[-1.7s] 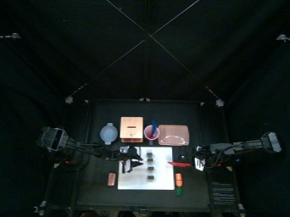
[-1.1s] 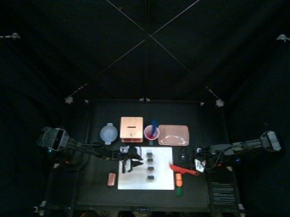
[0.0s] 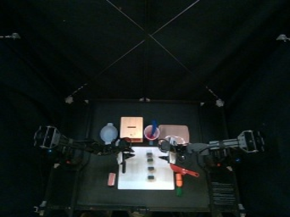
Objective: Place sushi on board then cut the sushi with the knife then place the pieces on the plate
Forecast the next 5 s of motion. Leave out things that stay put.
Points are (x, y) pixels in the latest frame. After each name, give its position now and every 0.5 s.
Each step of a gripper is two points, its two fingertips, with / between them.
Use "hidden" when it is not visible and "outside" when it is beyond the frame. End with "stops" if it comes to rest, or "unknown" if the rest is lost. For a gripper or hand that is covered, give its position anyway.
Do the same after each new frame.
sushi roll piece: (150, 155) (150, 155) (150, 155) (151, 154) (152, 152) (159, 146) (163, 141) (165, 135) stops
right gripper: (159, 158)/(160, 156) (152, 159)/(153, 154) (149, 158)/(149, 153) (150, 156)/(150, 152) (151, 155)/(151, 150) (157, 148)/(158, 145) (161, 143)/(163, 139) (163, 138)/(165, 134) (153, 153)/(154, 149) (149, 164)/(149, 158) (149, 163)/(149, 159)

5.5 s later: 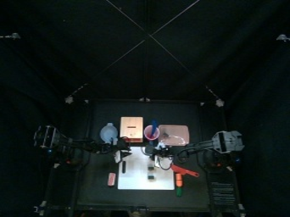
sushi roll piece: (152, 158) (168, 140) (172, 136) stops
sushi roll piece: (151, 169) (151, 169) (151, 169) (151, 169) (151, 169) (151, 169) (152, 168) (157, 160) (164, 147) (174, 134) (178, 134)
right gripper: (151, 159)/(151, 156) (166, 141)/(168, 138) (169, 138)/(172, 134) (165, 147)/(167, 143) (159, 159)/(160, 154) (153, 168)/(154, 163) (151, 171)/(151, 166) (155, 162)/(156, 158) (163, 149)/(164, 145) (172, 136)/(175, 132) (174, 136)/(177, 132)

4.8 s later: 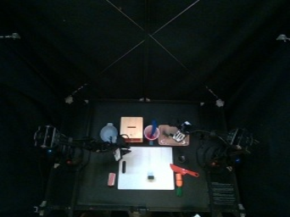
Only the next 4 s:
sushi roll piece: (151, 178) (151, 178) (151, 178) (151, 178) (151, 178) (159, 160) (174, 144) (179, 140) (180, 140)
right gripper: (174, 136)/(178, 132) (173, 136)/(177, 130) (166, 151)/(168, 146) (159, 166)/(159, 161) (151, 180)/(150, 176) (158, 162)/(158, 157) (172, 146)/(174, 142) (178, 142)/(180, 138) (178, 142)/(181, 136)

